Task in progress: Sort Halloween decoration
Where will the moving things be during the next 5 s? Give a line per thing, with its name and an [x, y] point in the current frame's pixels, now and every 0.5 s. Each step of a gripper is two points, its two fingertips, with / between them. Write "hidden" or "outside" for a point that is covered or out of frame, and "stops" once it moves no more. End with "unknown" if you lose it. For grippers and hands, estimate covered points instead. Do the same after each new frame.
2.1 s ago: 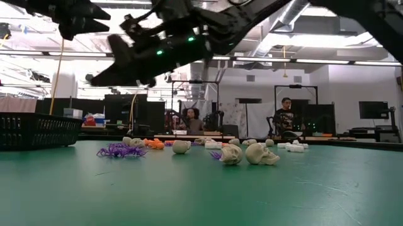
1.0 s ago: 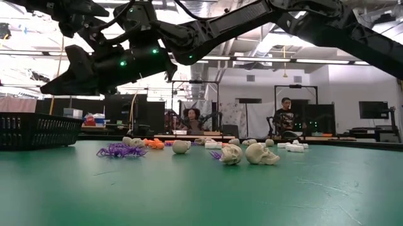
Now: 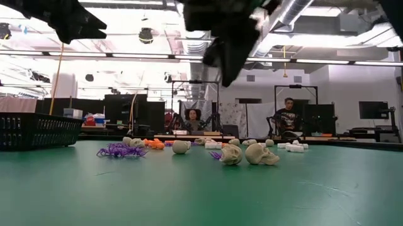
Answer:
purple toy spider: [219, 155] [219, 155] hidden hidden hidden hidden [143, 57] [122, 51] [64, 60] hidden hidden
robot's right gripper: [232, 82]/[226, 89] [215, 108]/[211, 112] [219, 164]/[214, 161] [223, 169]/[221, 167] [221, 165]/[221, 164] [184, 124]/[184, 124] [138, 50]/[138, 50] [113, 46]/[113, 46] [55, 54]/[55, 54] [44, 65]/[48, 67] [61, 82]/[69, 85]

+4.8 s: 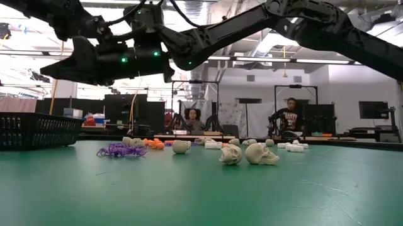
robot's left gripper: [107, 36]/[109, 30] [106, 39]/[107, 34] [99, 43]/[100, 38] [98, 44]/[100, 38] [97, 49]/[98, 43] stops
robot's right gripper: [43, 70]/[52, 73] [137, 94]/[136, 98] [217, 85]/[215, 89] [177, 87]/[176, 89] [171, 124]/[167, 124] [173, 152]/[168, 149] [174, 171]/[171, 168] [174, 170]/[173, 169] [184, 103]/[182, 105] [313, 72]/[306, 80] outside

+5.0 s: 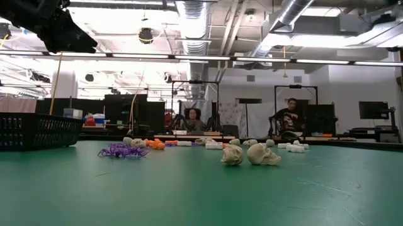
robot's right gripper: outside outside outside outside [331, 47]/[332, 55] [231, 66]/[234, 67] [223, 115]/[231, 115] [226, 138]/[235, 136] [232, 144]/[241, 143] [235, 146]/[240, 146] [222, 132]/[227, 133]

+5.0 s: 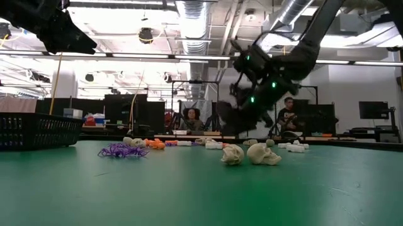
robot's right gripper: [222, 132]/[227, 133] [231, 91]/[234, 93] [389, 63]/[391, 72] outside outside outside [286, 85]/[297, 87] [263, 124]/[276, 124] [259, 138]/[273, 139] [262, 149]/[275, 150] [266, 151]/[273, 151]

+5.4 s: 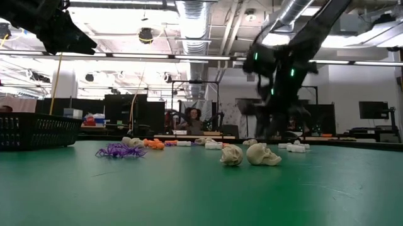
small beige skull: [263, 135] [317, 108] hidden hidden hidden hidden hidden hidden hidden hidden hidden
robot's right gripper: [256, 135]/[263, 136] [294, 108]/[300, 111] outside outside outside outside outside [378, 72]/[374, 78] [329, 69]/[333, 71] [301, 71]/[306, 73] [291, 102]/[300, 103]

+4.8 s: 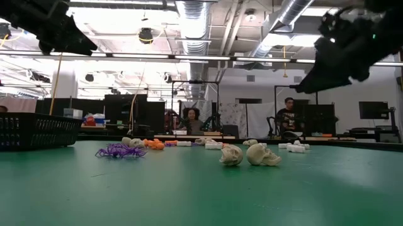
robot's left gripper: [94, 52]/[98, 48] [95, 52]/[98, 47] [95, 52]/[98, 47] [95, 52]/[98, 47] [95, 52]/[98, 47] [95, 52]/[98, 47] [95, 52]/[98, 47] [95, 51]/[98, 46] [95, 51]/[99, 45] [98, 45]/[101, 39] [100, 5]/outside
robot's right gripper: [294, 92]/[302, 93] [289, 112]/[297, 113] [283, 145]/[292, 142] [287, 160]/[291, 159] [270, 146]/[272, 145] [208, 96]/[210, 96] [168, 57]/[170, 58] [54, 48]/[57, 50] outside outside outside

